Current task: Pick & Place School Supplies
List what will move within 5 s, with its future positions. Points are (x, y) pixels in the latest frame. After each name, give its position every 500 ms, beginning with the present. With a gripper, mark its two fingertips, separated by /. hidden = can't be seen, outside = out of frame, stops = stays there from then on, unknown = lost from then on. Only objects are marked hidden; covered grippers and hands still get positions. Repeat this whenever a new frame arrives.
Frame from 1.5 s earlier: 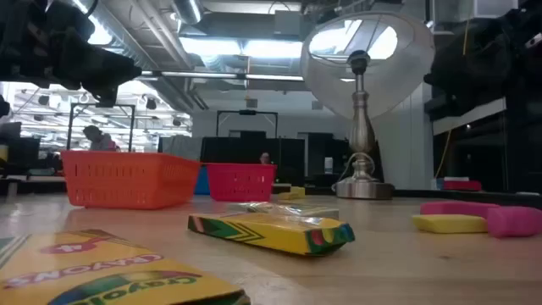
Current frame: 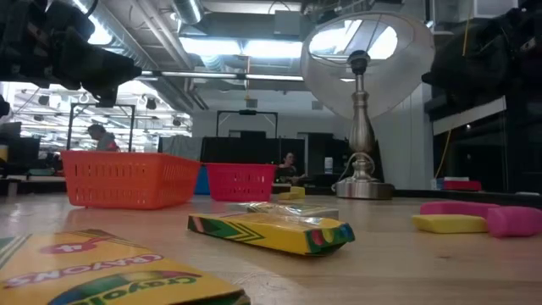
robot's left gripper: (141, 74)/(134, 67) (141, 74)/(134, 67) (149, 68)/(145, 63) outside outside (242, 43)/(233, 39) (257, 112)/(221, 112) (276, 158)/(233, 158) (290, 188)/(249, 194) (294, 205)/(255, 212) (274, 221)/(237, 227)
robot's right gripper: (436, 57)/(425, 69) (434, 42)/(427, 65) (419, 62)/(418, 82) (430, 11)/(422, 32) outside outside outside outside stops

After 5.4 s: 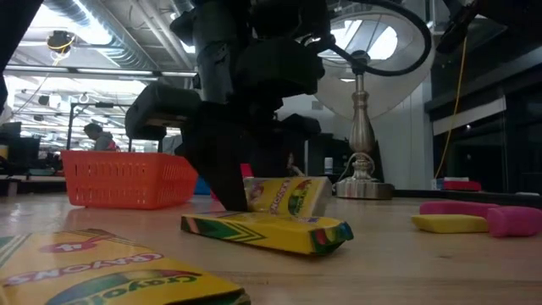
plastic-wrapped yellow crayon box: (284, 197) (281, 196) (289, 119) (228, 124) hidden hidden hidden hidden hidden hidden hidden
robot's left gripper: (274, 221)/(244, 227) (265, 221)/(260, 222) (279, 130)/(280, 129) (223, 136)/(226, 135) (210, 158)/(213, 157) (221, 161)/(229, 157) (227, 139)/(238, 130) (241, 57)/(229, 49) (240, 82)/(200, 70) (255, 149)/(196, 146) (271, 199)/(216, 220)

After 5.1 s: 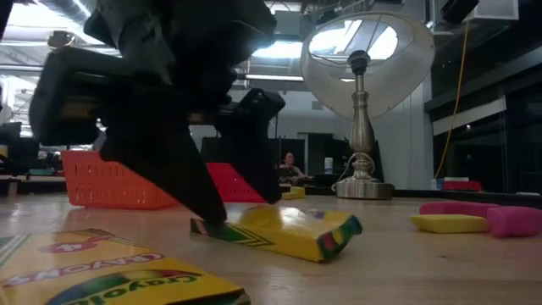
yellow crayon box: (278, 231) (279, 233) (278, 233) (284, 218) (323, 146) (243, 102) (206, 128) (214, 161) (217, 164) hidden hidden
robot's left gripper: (275, 205)/(223, 227) (256, 221)/(190, 245) (251, 240)/(187, 261) (259, 238)/(231, 246) (306, 165)/(312, 160) (223, 100)/(239, 96) (200, 131)/(215, 129) (208, 163)/(223, 161) (212, 165)/(228, 162) (216, 152)/(232, 149) (254, 57)/(248, 31)

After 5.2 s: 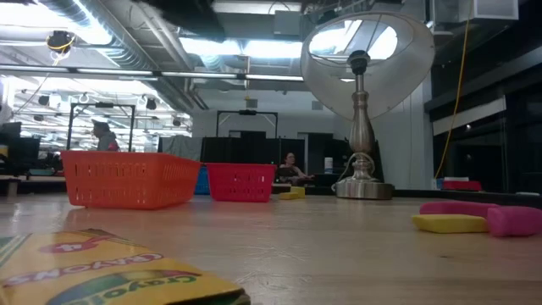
yellow crayon box: (102, 274) (102, 274) (102, 274) (103, 274) (109, 274) (109, 274) (109, 273) (173, 248) (293, 175) (302, 112) (220, 109)
robot's left gripper: (223, 39)/(201, 23) (140, 94)/(7, 72) (133, 170)/outside (130, 234)/outside (141, 247)/outside (129, 252)/outside (131, 251)/outside (135, 251)/(31, 273) (269, 192)/(282, 183) (297, 97)/(313, 82) (211, 113)/(227, 108)

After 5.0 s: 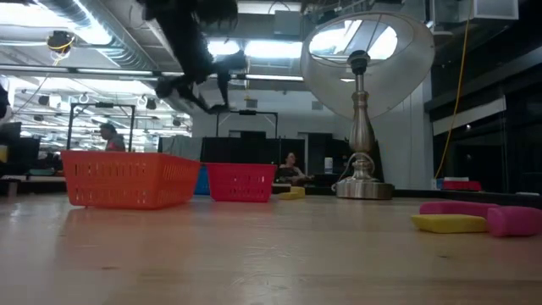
yellow crayon box: (220, 109) (223, 150) (220, 156) (218, 163) hidden hidden hidden hidden hidden hidden hidden
robot's left gripper: (211, 113)/(227, 108) (213, 151)/(228, 148) (208, 163)/(222, 160) (207, 163)/(222, 160) (208, 164)/(223, 161) (215, 161)/(232, 156) (254, 132)/(268, 121) (290, 44)/(296, 11) (370, 64)/(394, 40) (414, 150)/(449, 143) (421, 206)/(452, 207)

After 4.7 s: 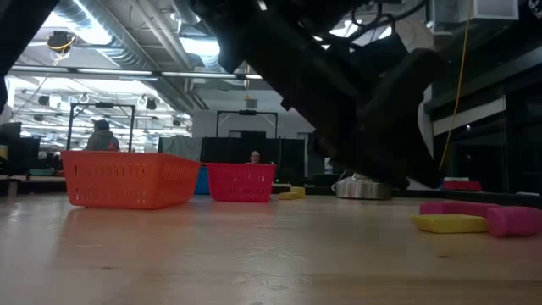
pink-handled pliers: (491, 217) (488, 216) (434, 186) (348, 136) (266, 98) (200, 104) (167, 86) (140, 79) (111, 114) (123, 134) (128, 148)
orange plastic basket: (131, 179) (131, 179) (131, 179) (131, 179) (124, 179) (89, 178) (75, 177) (75, 177) (76, 177) (81, 177) (85, 177)
robot's left gripper: (410, 185)/(441, 184) (417, 212)/(449, 212) (438, 212)/(442, 211) (408, 110)/(410, 109) (231, 65)/(232, 65) (137, 79)/(137, 79) (158, 39)/(159, 39) (119, 11)/(119, 11) (107, 65)/(107, 65) (123, 95)/(123, 95) (141, 86)/(141, 86)

